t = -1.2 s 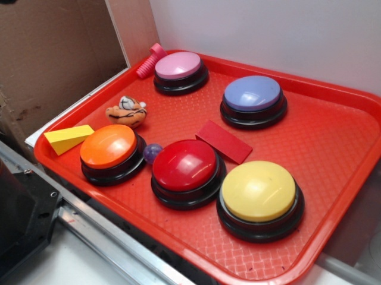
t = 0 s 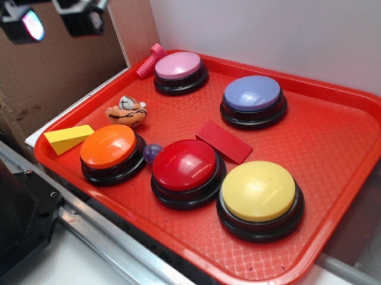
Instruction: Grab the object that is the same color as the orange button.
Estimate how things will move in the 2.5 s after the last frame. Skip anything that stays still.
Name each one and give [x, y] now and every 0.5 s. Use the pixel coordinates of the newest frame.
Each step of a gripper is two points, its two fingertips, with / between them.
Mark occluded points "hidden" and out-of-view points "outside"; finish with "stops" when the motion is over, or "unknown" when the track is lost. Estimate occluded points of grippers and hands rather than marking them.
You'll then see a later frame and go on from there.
orange plush tiger: [127, 113] [127, 113] [131, 113] [135, 114] [132, 75] [127, 25]
robot's right gripper: [39, 36]/[88, 32] [87, 78]/[131, 70] [111, 110]/[153, 102] [128, 121]/[160, 114] [125, 95]/[150, 93] [133, 34]/[159, 36]

